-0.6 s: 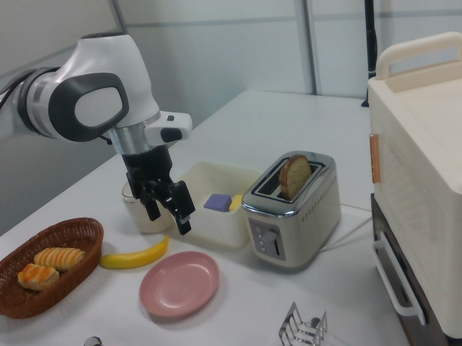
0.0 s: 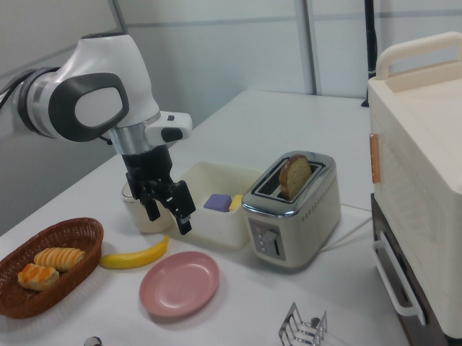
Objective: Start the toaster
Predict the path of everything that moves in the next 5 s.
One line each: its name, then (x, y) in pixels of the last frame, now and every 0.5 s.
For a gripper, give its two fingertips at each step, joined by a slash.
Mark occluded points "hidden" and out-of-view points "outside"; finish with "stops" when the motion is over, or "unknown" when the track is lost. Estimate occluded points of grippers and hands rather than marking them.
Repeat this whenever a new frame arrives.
slice of bread: (295, 180) (295, 180) (295, 180) (295, 180) (295, 180) (295, 180) (295, 180) (295, 180) (296, 185) (298, 193) (296, 186)
toaster lever: (270, 236) (270, 236) (270, 236) (270, 236) (270, 236) (270, 236) (270, 236) (270, 236) (271, 243) (272, 253) (271, 244)
gripper: (187, 231)/(158, 220) (187, 232)/(158, 220) (187, 239)/(157, 228) (181, 258)/(151, 247) (179, 257)/(149, 247) (182, 256)/(152, 246) (194, 240)/(189, 239) (249, 225)/(249, 225) (272, 242)/(271, 242) (275, 256)/(275, 255) (276, 244)/(276, 244)

